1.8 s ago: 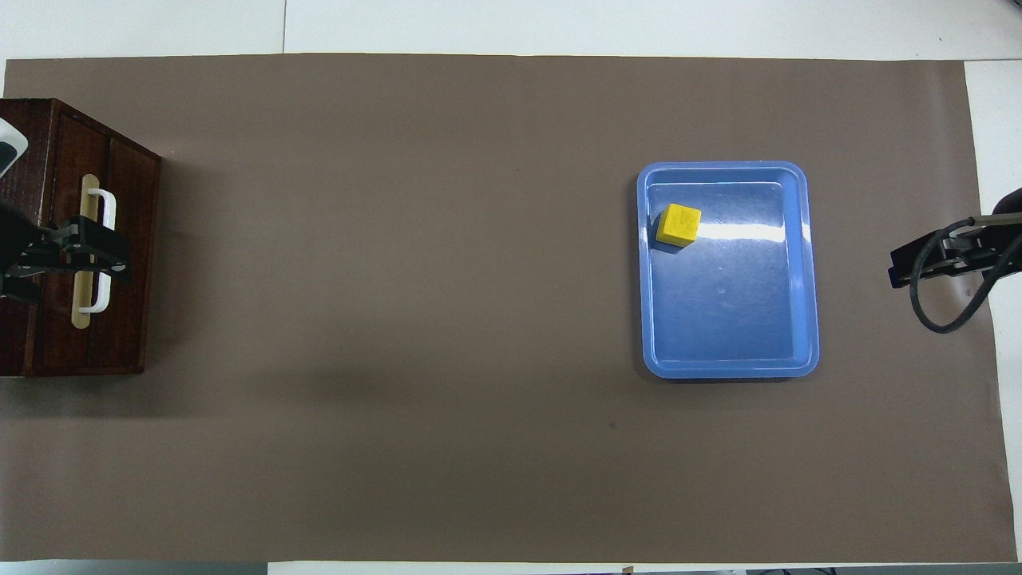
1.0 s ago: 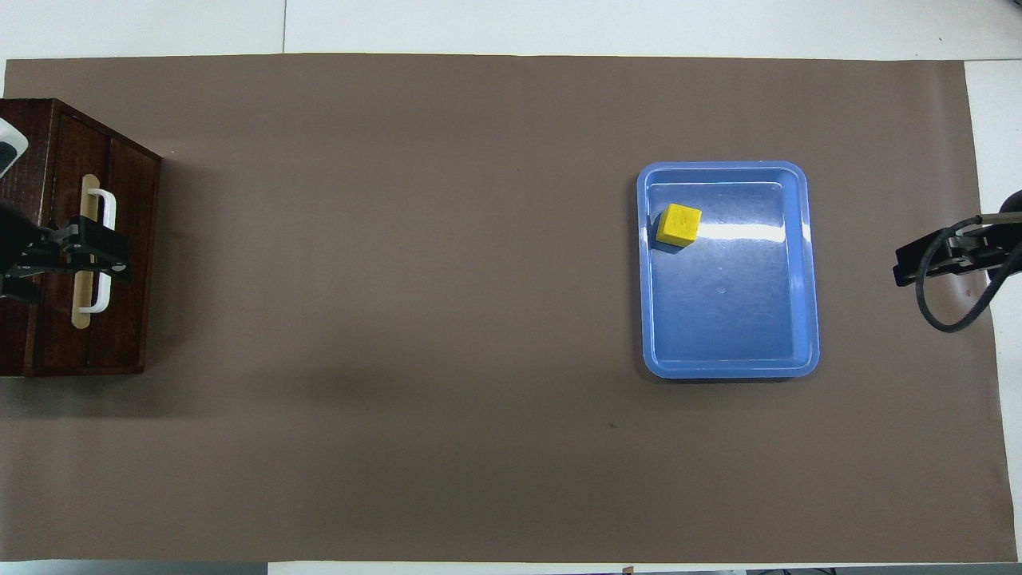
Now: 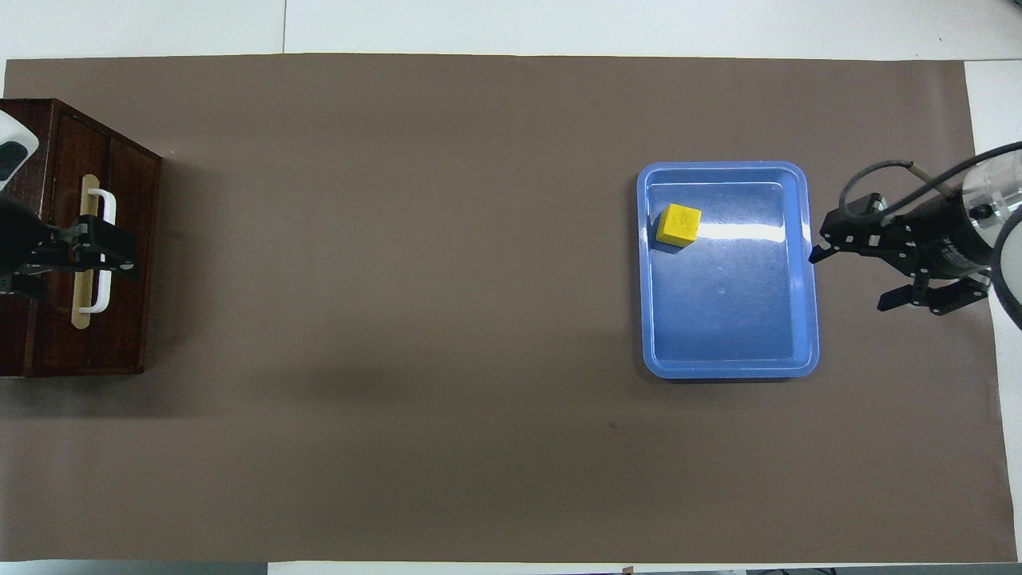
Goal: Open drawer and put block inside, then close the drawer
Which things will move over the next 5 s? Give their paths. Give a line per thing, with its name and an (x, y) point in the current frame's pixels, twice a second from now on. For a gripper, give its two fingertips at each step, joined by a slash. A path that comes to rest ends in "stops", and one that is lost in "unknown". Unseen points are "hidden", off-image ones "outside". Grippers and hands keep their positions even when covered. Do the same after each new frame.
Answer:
yellow block: (679, 225) (679, 225) (679, 225) (679, 225) (679, 225) (679, 225) (678, 226) (633, 218) (562, 212) (493, 238) (469, 245)
wooden drawer with white handle: (58, 249) (58, 249) (58, 249) (58, 249) (99, 248) (118, 248) stops
robot's left gripper: (146, 262)/(60, 279) (158, 232)/(76, 234) (166, 216)/(93, 207) (187, 222)/(117, 210) (278, 232)/(212, 221) (272, 217)/(200, 215) (270, 196)/(197, 218) (318, 196)/(263, 247) (332, 189)/(297, 254) (382, 197)/(363, 268) (438, 206)/(434, 277)
robot's right gripper: (794, 280)/(763, 217) (730, 265)/(724, 202) (706, 258)/(705, 200) (699, 249)/(702, 192) (686, 256)/(689, 200) (683, 253)/(686, 201) (679, 243)/(680, 211) (670, 221)/(671, 187) (561, 233)/(557, 194) (493, 259)/(491, 220) (477, 264)/(475, 224)

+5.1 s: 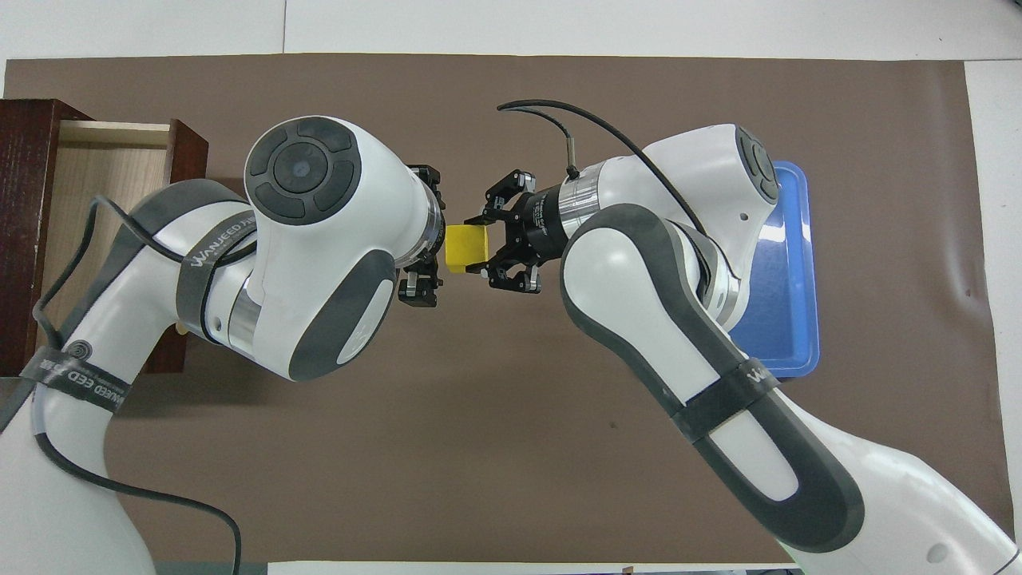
yellow block: (465, 246) (467, 244) (470, 239) (454, 235) (290, 206) (145, 194) (114, 236) (121, 249) (121, 249) hidden hidden
wooden drawer with white handle: (118, 248) (118, 248) (118, 248) (118, 248) (118, 248) (118, 248) (118, 248) (118, 248) (118, 248) (88, 248) (59, 249)
robot's left gripper: (436, 206)/(434, 276) (442, 205)/(449, 270) (458, 221)/(462, 260) (452, 222)/(456, 261) (290, 184)/(287, 226) (127, 177)/(120, 218) (114, 221)/(110, 260) (98, 200)/(96, 268) (235, 207)/(233, 272) (140, 204)/(132, 268) (86, 202)/(70, 266)
robot's right gripper: (471, 266)/(470, 227) (471, 264)/(470, 224) (474, 258)/(473, 218) (469, 258)/(468, 218) (481, 266)/(481, 197) (599, 257)/(580, 188) (783, 268)/(723, 228) (935, 253)/(853, 252) (1007, 276)/(919, 285) (988, 277)/(903, 284) (1015, 278)/(927, 284)

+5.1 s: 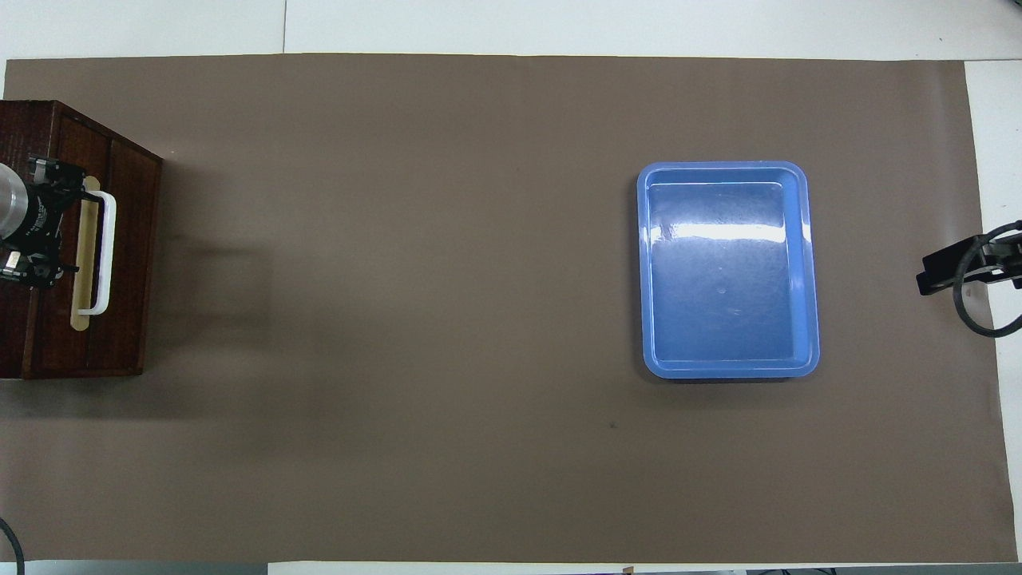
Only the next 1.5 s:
robot's left gripper: (88, 199)/(70, 263) (144, 214)/(78, 261) (183, 261)/(102, 282) (167, 269)/(83, 287)

